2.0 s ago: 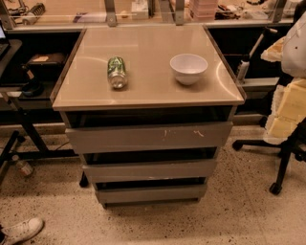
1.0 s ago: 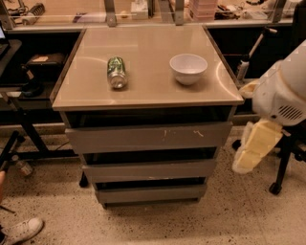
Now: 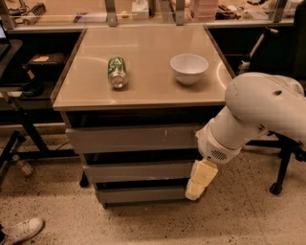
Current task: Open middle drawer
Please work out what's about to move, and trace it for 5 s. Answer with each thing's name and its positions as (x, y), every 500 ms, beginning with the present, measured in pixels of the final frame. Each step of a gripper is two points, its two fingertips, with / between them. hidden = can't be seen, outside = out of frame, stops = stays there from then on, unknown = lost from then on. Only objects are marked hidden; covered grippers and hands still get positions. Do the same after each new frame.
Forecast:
robot gripper: (190, 198)/(197, 134) (174, 207)/(182, 149) (160, 211)/(168, 159) (149, 209)/(158, 163) (148, 207)/(158, 164) (147, 204)/(159, 164) (147, 198)/(162, 161) (148, 197)/(162, 160) (151, 193)/(165, 157) (153, 189)/(167, 155) (153, 187)/(165, 157)

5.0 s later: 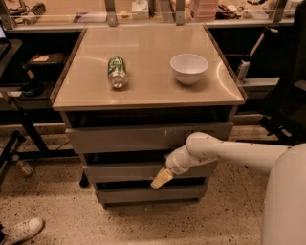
gray wooden drawer: (150, 167) (150, 167) (150, 167) (150, 167) (150, 167) (150, 168) (150, 168) (150, 171) (150, 175) stops
robot gripper: (153, 187)/(165, 157) (154, 179)/(160, 165) (157, 175)/(159, 169) (153, 184)/(163, 160) (152, 189)/(165, 156) (150, 191)/(164, 157) (150, 190)/(162, 160) (153, 185)/(159, 172) (154, 187)/(158, 175) stops

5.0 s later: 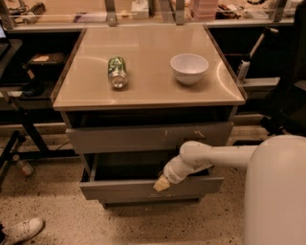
gray wooden drawer: (151, 176) (151, 178) (151, 180) (151, 181) (151, 184) (151, 184) (151, 186) (151, 186) (151, 188) stops
robot gripper: (155, 189)/(159, 177) (156, 194)/(160, 181) (157, 197)/(161, 183) (158, 200)/(161, 186) (158, 204)/(162, 190) (158, 205)/(162, 191) (159, 208)/(163, 193) (159, 209)/(163, 194) (159, 212)/(164, 197) (160, 216)/(165, 201) (160, 218)/(166, 203)

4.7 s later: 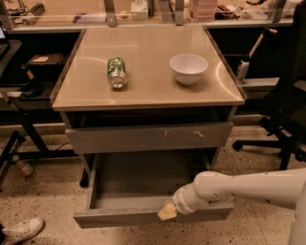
gray wooden drawer: (151, 190) (151, 190) (152, 191) (152, 192) (153, 193) (153, 194) (153, 195) (153, 196) stops
robot gripper: (160, 218)/(166, 203) (160, 218)/(166, 203) (161, 220)/(167, 206) (161, 223)/(168, 209) (163, 223)/(169, 210) (164, 225)/(170, 211) (165, 226)/(171, 213) (165, 229)/(172, 216) (166, 231)/(173, 217) stops

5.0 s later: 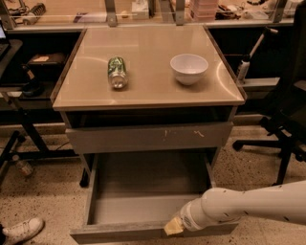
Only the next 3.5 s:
robot gripper: (166, 232)/(173, 218) (167, 235)/(173, 221) (170, 232)/(174, 222) (174, 228)/(175, 224) (174, 230)/(175, 225) stops

